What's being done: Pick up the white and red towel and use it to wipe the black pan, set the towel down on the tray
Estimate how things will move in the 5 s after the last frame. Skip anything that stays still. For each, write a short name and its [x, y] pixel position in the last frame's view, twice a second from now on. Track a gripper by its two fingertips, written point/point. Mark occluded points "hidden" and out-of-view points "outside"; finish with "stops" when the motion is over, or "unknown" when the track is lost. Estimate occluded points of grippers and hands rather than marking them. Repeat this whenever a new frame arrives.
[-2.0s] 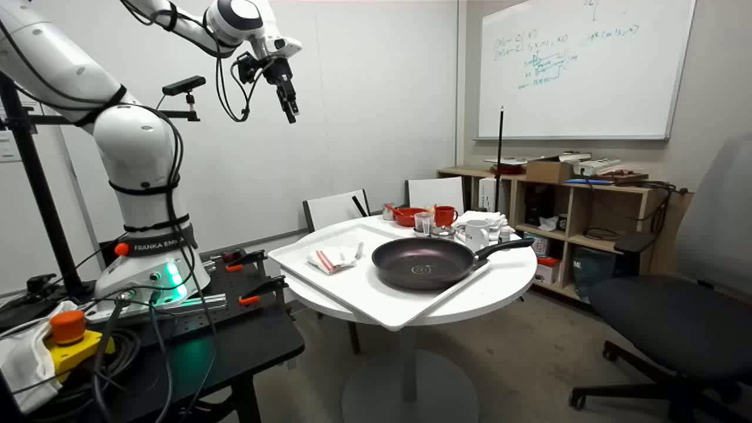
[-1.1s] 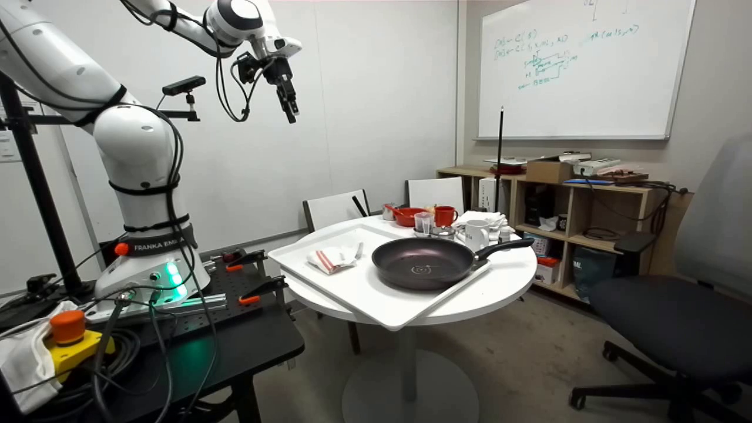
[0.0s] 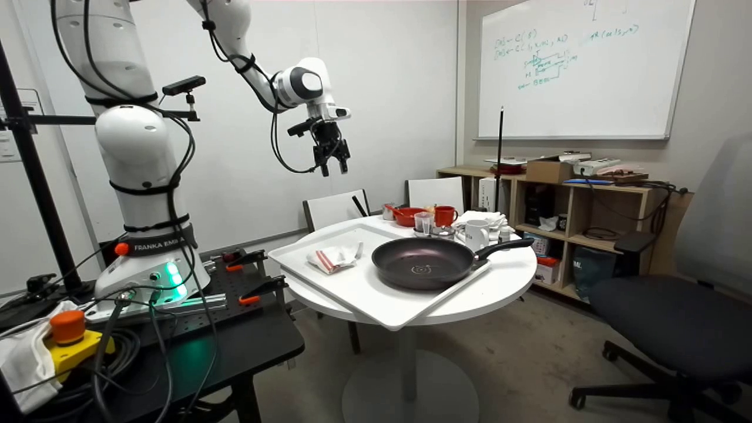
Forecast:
gripper: [345, 174]/[328, 177] [346, 193]/[323, 197] [347, 199]/[322, 206] [350, 199]/[325, 206] [368, 224]/[342, 227] [357, 228]/[332, 228] [350, 239]/[326, 237] [354, 252]/[329, 253] [353, 256]/[328, 259] [348, 258]/[335, 260] [343, 257]/[340, 258]

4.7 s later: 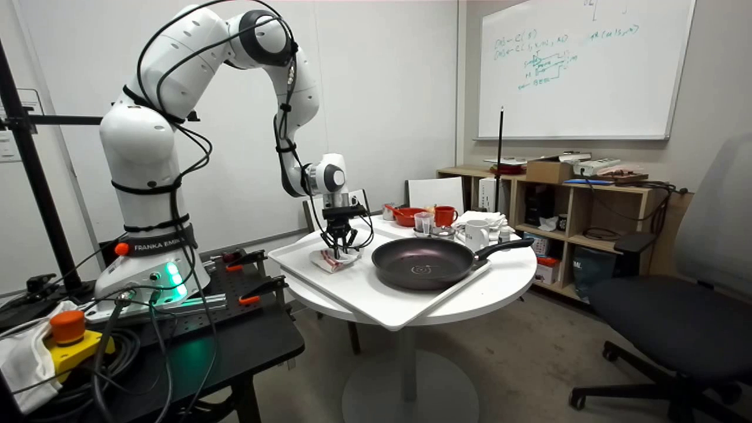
white and red towel: [335, 258] [339, 253] [344, 244] [353, 232] [356, 237] [354, 246] [355, 245] [356, 244] [357, 241] stops
gripper: [345, 258]/[339, 259] [343, 254]/[341, 255] [347, 228]/[345, 228] [360, 207]/[357, 207] [366, 218]/[364, 217] [365, 243]/[362, 243] [370, 246]/[368, 246] [373, 240]/[370, 240] [369, 234]/[366, 234] [375, 225]/[373, 225] [379, 229]/[376, 229]

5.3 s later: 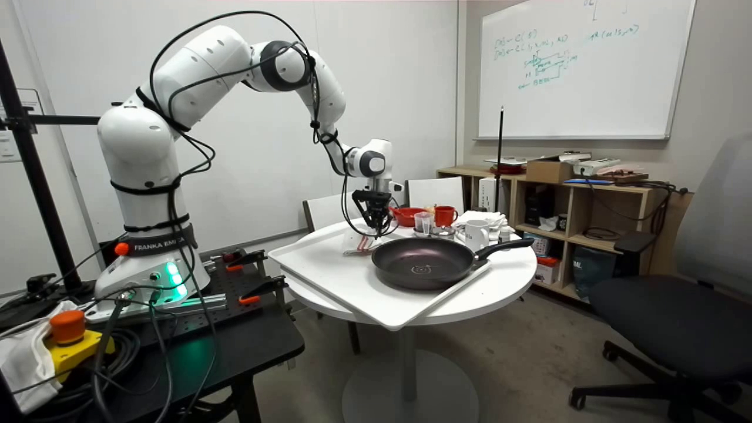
gripper: [378, 239]/[376, 239] [379, 243]/[377, 243] [385, 241]/[373, 240] [390, 239]/[369, 237] [382, 242]/[361, 241] [371, 227]/[350, 229] [363, 224]/[341, 227] [357, 235]/[335, 238] [354, 242]/[332, 244] stops

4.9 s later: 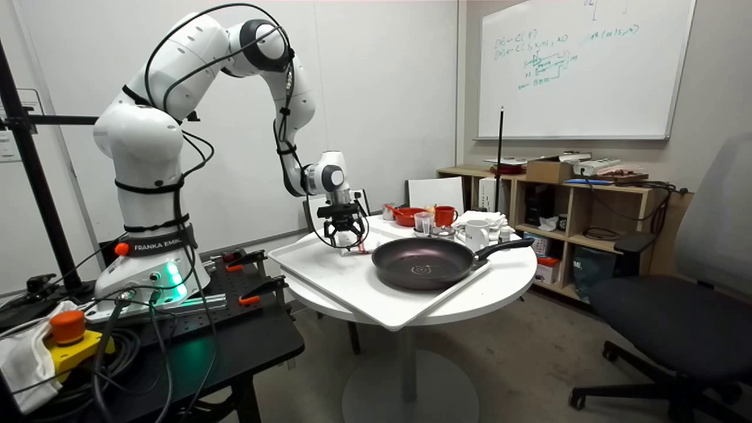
white and red towel: [358, 242] [357, 243] [357, 243] [359, 242] [361, 238] [372, 223] [384, 207] [396, 196] [412, 192] [421, 203] [423, 220]
gripper: [358, 245]/[336, 247] [359, 248]/[336, 252] [357, 252]/[341, 254] [354, 252]/[350, 252] [353, 246]/[349, 246] [358, 215]/[355, 216] [375, 190]/[371, 191] [390, 187]/[387, 187] [401, 183]/[398, 182] [413, 192]/[411, 190] [411, 214]/[409, 212]

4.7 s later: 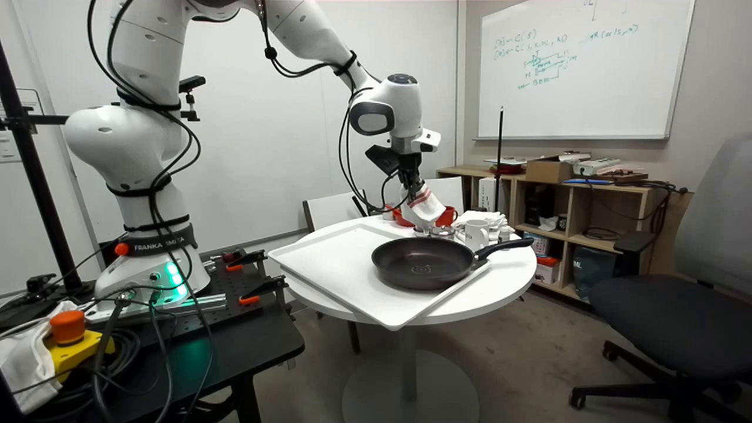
white and red towel: [423, 209] [423, 226] [423, 242] [419, 253] [411, 259] [409, 262] [410, 263] [411, 264] [415, 264] [425, 263] [431, 262]
gripper: [412, 201]/[410, 199] [411, 219]/[409, 217] [410, 237]/[408, 234] [407, 248]/[405, 245] [399, 258]/[398, 255] [399, 262]/[397, 260] [399, 262]/[398, 260] [401, 265]/[400, 263] [407, 271]/[406, 269] [415, 271]/[414, 269] [433, 276]/[432, 274]

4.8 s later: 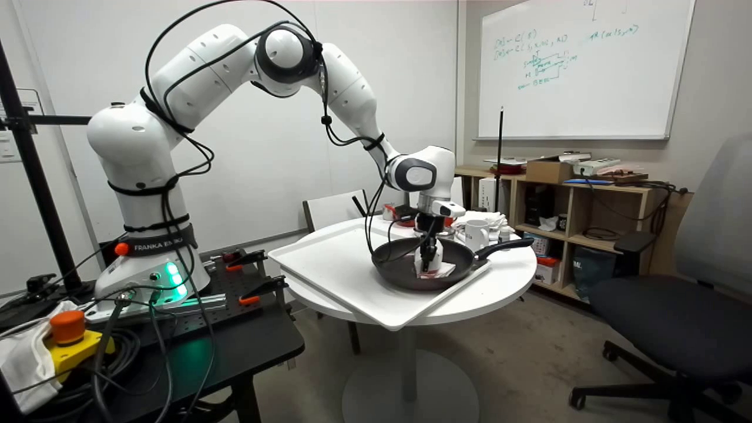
white and red towel: [431, 262] [432, 261] [432, 260] [432, 260] [419, 258] [409, 257] [402, 255] [402, 256] [397, 252] stops
gripper: [425, 273]/[424, 271] [441, 279]/[440, 277] [437, 276]/[435, 275] [425, 270]/[422, 270] [405, 269]/[402, 269] [393, 267]/[389, 267] [382, 264]/[378, 263] [384, 261]/[380, 260] [382, 256]/[379, 254] [378, 240]/[374, 238] [386, 241]/[383, 239]

